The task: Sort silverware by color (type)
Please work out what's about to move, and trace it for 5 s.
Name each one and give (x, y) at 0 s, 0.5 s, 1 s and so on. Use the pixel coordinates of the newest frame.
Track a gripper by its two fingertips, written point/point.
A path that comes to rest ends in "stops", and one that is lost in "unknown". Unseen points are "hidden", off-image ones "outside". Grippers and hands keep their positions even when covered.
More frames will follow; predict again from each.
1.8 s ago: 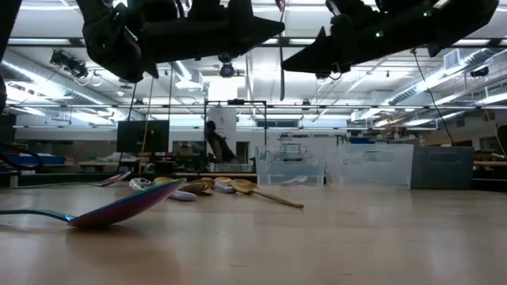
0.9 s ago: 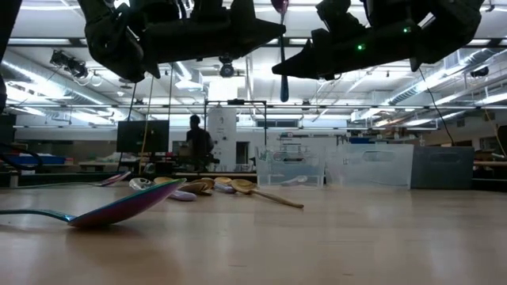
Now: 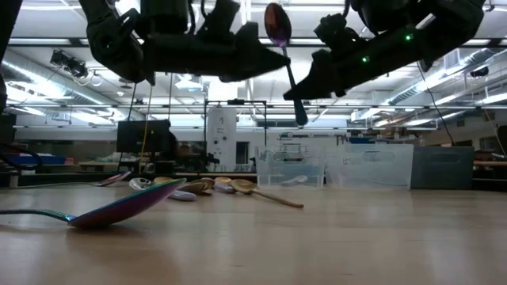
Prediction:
iridescent metal spoon: (286, 63) (310, 74) (331, 104) (344, 110) (356, 140) (365, 161) (369, 176) (371, 181) stops
robot's left gripper: (281, 66)/(289, 62) (257, 99)/(262, 98) (229, 125)/(232, 127) (221, 128)/(222, 132) (216, 117)/(217, 119) (215, 119)/(216, 121) (211, 124)/(212, 126) (185, 148)/(188, 149) (143, 160)/(147, 164) (100, 165)/(102, 169) (97, 154)/(100, 157)
robot's right gripper: (286, 98)/(286, 98) (314, 105)/(314, 105) (338, 126)/(338, 126) (350, 124)/(351, 124) (369, 157)/(370, 157) (380, 169)/(381, 169) (359, 153)/(364, 154) (316, 122)/(319, 123) (296, 108)/(298, 110) (294, 98)/(295, 101) (285, 115)/(286, 118)

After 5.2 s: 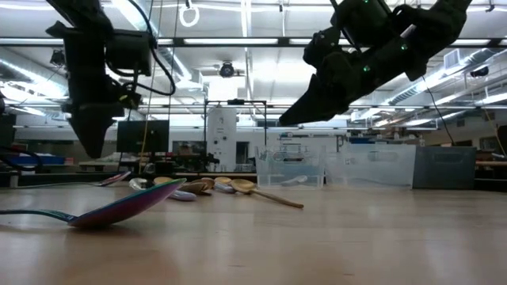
iridescent metal spoon: (76, 183) (76, 183) (76, 183) (79, 182) (86, 178) (131, 156) (189, 134) (206, 121) (223, 113) (247, 90) (263, 56)
robot's left gripper: (92, 155)/(96, 158) (77, 170)/(83, 172) (69, 184)/(74, 188) (74, 188)/(76, 189) (86, 179)/(86, 179) (138, 159)/(138, 159) (199, 130)/(199, 130) (208, 119)/(208, 119) (221, 123)/(221, 124) (254, 91)/(254, 92) (266, 55)/(266, 55)
robot's right gripper: (281, 120)/(281, 122) (279, 116)/(278, 119) (278, 110)/(277, 113) (279, 109)/(277, 112) (279, 108)/(277, 111) (279, 116)/(279, 119) (278, 106)/(280, 110) (290, 113)/(293, 116) (289, 107)/(293, 111) (279, 92)/(281, 95) (270, 77)/(272, 79)

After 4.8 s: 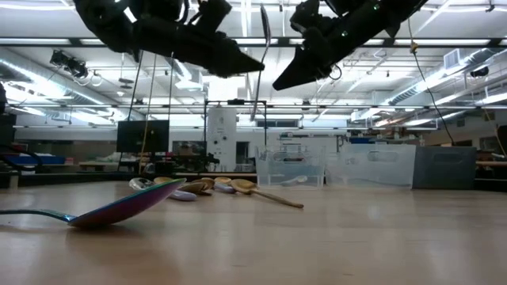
iridescent metal spoon: (261, 62) (265, 48) (274, 48) (275, 48) (276, 49) (280, 68) (293, 81) (331, 110) (360, 136) (369, 172) (371, 179)
robot's left gripper: (263, 66)/(263, 66) (267, 48)/(268, 47) (274, 47)/(275, 46) (275, 46)/(275, 45) (277, 47)/(279, 45) (271, 76)/(279, 71) (253, 98)/(261, 94) (244, 121)/(251, 116) (241, 127)/(247, 123) (219, 138)/(223, 135) (211, 144)/(215, 140)
robot's right gripper: (275, 86)/(277, 87) (267, 75)/(270, 77) (271, 80)/(276, 80) (267, 68)/(270, 69) (268, 68)/(269, 69) (276, 89)/(276, 89) (292, 100)/(292, 100) (341, 126)/(341, 126) (369, 147)/(370, 147) (375, 166)/(377, 166) (350, 141)/(355, 143)

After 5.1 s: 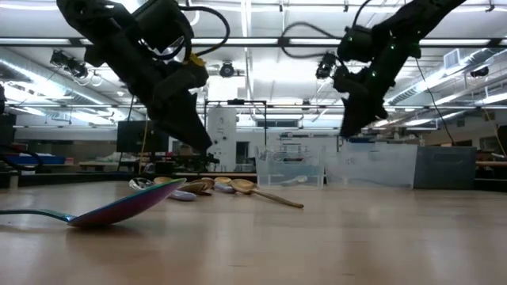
wooden spoon with grey handle: (171, 190) (171, 190) (171, 190) (171, 190) (171, 190) (170, 190) (176, 182) (190, 169) (213, 156) (236, 144) (256, 135)
robot's left gripper: (205, 149)/(210, 146) (178, 158)/(182, 157) (173, 153)/(175, 152) (190, 149)/(180, 150) (201, 168)/(190, 177) (200, 183)/(189, 195) (195, 190)/(194, 191) (230, 149)/(230, 149) (270, 119)/(270, 120) (287, 101)/(287, 100) (285, 98)/(285, 98)
robot's right gripper: (341, 134)/(345, 136) (306, 111)/(308, 115) (305, 101)/(306, 106) (306, 96)/(308, 100) (304, 94)/(306, 98) (304, 94)/(306, 98) (306, 96)/(307, 99) (309, 100)/(310, 104) (327, 117)/(328, 118) (334, 123)/(336, 123) (344, 114)/(346, 115)

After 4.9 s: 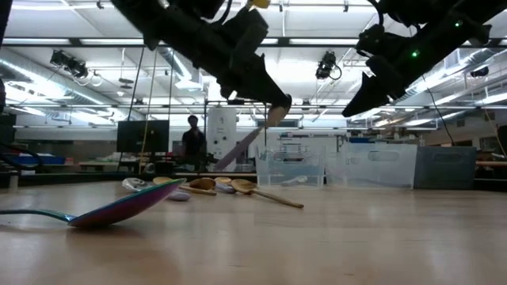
wooden spoon with grey handle: (254, 135) (264, 135) (274, 135) (284, 135) (280, 156) (281, 177) stops
robot's left gripper: (285, 101)/(285, 101) (286, 74)/(287, 74) (295, 78)/(295, 78) (304, 101)/(305, 100) (298, 128)/(299, 127) (290, 122)/(300, 117) (268, 116)/(275, 117) (248, 135)/(249, 135) (238, 133)/(235, 137) (215, 146)/(207, 152) (185, 125)/(177, 129)
robot's right gripper: (344, 115)/(346, 115) (344, 114)/(347, 114) (353, 111)/(356, 112) (349, 106)/(352, 107) (349, 105)/(351, 106) (348, 105)/(351, 106) (350, 108)/(352, 109) (347, 102)/(348, 105) (336, 108)/(336, 112) (317, 112)/(319, 115) (293, 106)/(297, 111)

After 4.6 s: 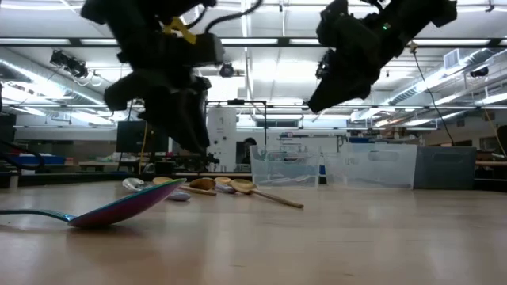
plain wooden spoon: (265, 194) (265, 194) (265, 194) (265, 194) (265, 194) (265, 194) (265, 194) (265, 194) (266, 194) (276, 194) (305, 179)
robot's left gripper: (207, 145)/(199, 151) (179, 124)/(171, 127) (170, 110)/(165, 111) (174, 100)/(169, 100) (168, 109)/(162, 110) (151, 134)/(144, 137) stops
robot's right gripper: (312, 107)/(314, 110) (287, 104)/(292, 109) (285, 118)/(293, 123) (286, 114)/(295, 120) (267, 111)/(277, 117) (251, 143)/(263, 147) (245, 145)/(258, 149) (240, 159)/(253, 161) (244, 182)/(257, 181) (259, 200)/(267, 199) (285, 182)/(285, 182)

